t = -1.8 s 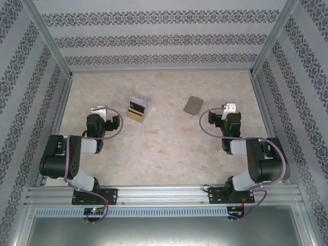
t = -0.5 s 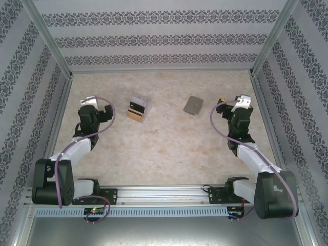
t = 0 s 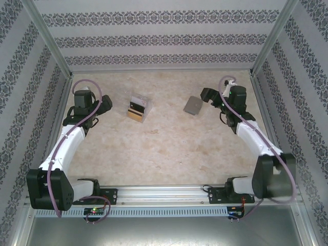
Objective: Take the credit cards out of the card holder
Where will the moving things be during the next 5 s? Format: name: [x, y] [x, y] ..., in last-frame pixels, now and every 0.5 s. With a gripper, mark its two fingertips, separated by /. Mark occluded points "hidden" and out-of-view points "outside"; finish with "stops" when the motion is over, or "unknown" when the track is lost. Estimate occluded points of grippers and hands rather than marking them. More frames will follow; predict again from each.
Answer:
grey card holder: [193, 105] [193, 105] [192, 108] [185, 122] [180, 130] [179, 130] [171, 133] stops
robot's left gripper: [90, 108]/[107, 100] [97, 113]/[113, 105] [102, 115]/[117, 107] [118, 116]/[133, 110] [139, 124]/[153, 119] [154, 124]/[164, 120] [153, 134]/[162, 130] [159, 138]/[166, 133] [163, 137]/[168, 134] [168, 134]/[169, 133] [168, 134]/[169, 133]
robot's right gripper: [202, 91]/[216, 96] [185, 85]/[197, 92] [181, 96]/[193, 101] [170, 116]/[183, 118] [182, 116]/[190, 119] [184, 127]/[189, 129] [172, 126]/[176, 127] [172, 127]/[176, 128] [172, 130]/[175, 131] [172, 128]/[178, 130] [169, 128]/[175, 130]

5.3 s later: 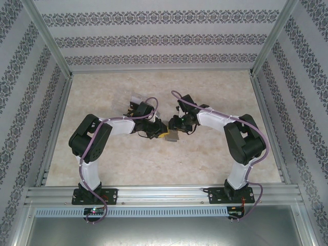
grey card holder: [171, 132] [171, 132] [169, 130] [167, 131] [165, 130] [162, 130] [159, 131] [162, 130] [164, 130] stops
robot's left gripper: [168, 134]/[169, 133] [168, 133]/[169, 133] [167, 133]/[168, 132] [159, 133]/[169, 127] [145, 124]/[160, 117] [127, 122]/[141, 115] [130, 125]/[143, 119] [146, 129]/[157, 124] [154, 127]/[163, 124] [155, 134]/[161, 132] [154, 133]/[161, 131]
robot's right gripper: [169, 129]/[175, 130] [171, 130]/[175, 131] [182, 132]/[186, 132] [176, 130]/[180, 130] [177, 127]/[177, 127] [164, 122]/[164, 122] [169, 123]/[169, 123] [180, 123]/[181, 123] [183, 125]/[183, 125] [184, 130]/[185, 130] [183, 131]/[183, 131]

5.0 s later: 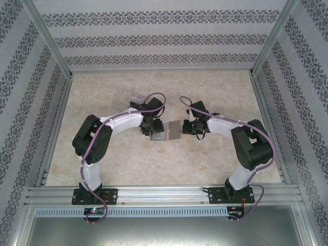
robot's left gripper: [154, 133]/[161, 131] [154, 134]/[162, 132] [156, 133]/[162, 132] [156, 131]/[162, 130] [166, 128]/[173, 126] [175, 128]/[181, 126] [175, 130]/[177, 129] [175, 129]/[175, 129] [158, 125]/[165, 123] [154, 131]/[161, 128] [156, 133]/[163, 131]
robot's right gripper: [183, 131]/[183, 131] [183, 131]/[183, 131] [183, 131]/[183, 131] [183, 131]/[183, 131] [182, 131]/[184, 131] [186, 123]/[192, 124] [180, 126]/[181, 126] [177, 127]/[177, 127] [178, 128]/[179, 128] [177, 127]/[178, 127] [176, 128]/[176, 128]

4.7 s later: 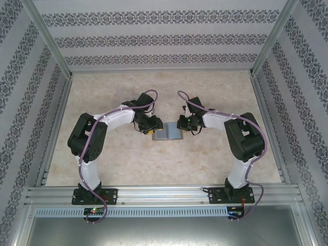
robot's left gripper: [155, 132]/[162, 129] [156, 135]/[163, 132] [156, 135]/[163, 132] [155, 136]/[163, 133] [157, 135]/[163, 132] [163, 131]/[169, 129] [173, 128]/[178, 125] [168, 129]/[172, 127] stops

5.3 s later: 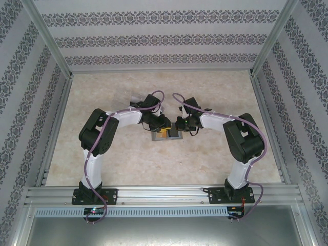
black credit card: [173, 130] [173, 130] [163, 128] [150, 109] [142, 97] [140, 99] [138, 102] [137, 103] [136, 103] [136, 105] [137, 106]
robot's left gripper: [169, 129]/[171, 128] [169, 128]/[169, 128] [160, 126]/[161, 126] [147, 108]/[147, 108] [140, 97]/[140, 96] [136, 100]/[136, 100] [115, 115]/[126, 104] [97, 121]/[113, 112] [93, 125]/[110, 116] stops
robot's right gripper: [176, 128]/[176, 128] [176, 128]/[176, 128] [174, 128]/[176, 128] [162, 113]/[171, 115] [144, 100]/[148, 104] [142, 101]/[143, 101] [142, 106]/[142, 106] [136, 101]/[137, 101] [135, 105]/[135, 105] [137, 104]/[137, 104] [136, 107]/[138, 105]

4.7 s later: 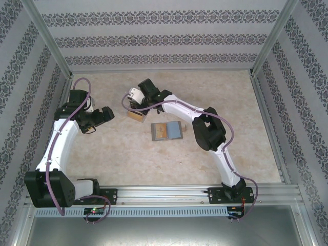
robot's left gripper: [94, 125]/[111, 116] [95, 125]/[112, 116] [97, 125]/[113, 116] [103, 126]/[118, 117] [112, 129]/[125, 119] [134, 129]/[147, 122] [149, 132]/[157, 128] [157, 133]/[159, 132] stops
robot's right gripper: [137, 106]/[137, 106] [136, 107]/[138, 104] [142, 107]/[150, 101] [156, 130]/[166, 129] [156, 130]/[166, 130] [160, 133]/[170, 136] [166, 128]/[170, 130] [166, 131]/[168, 132] stops

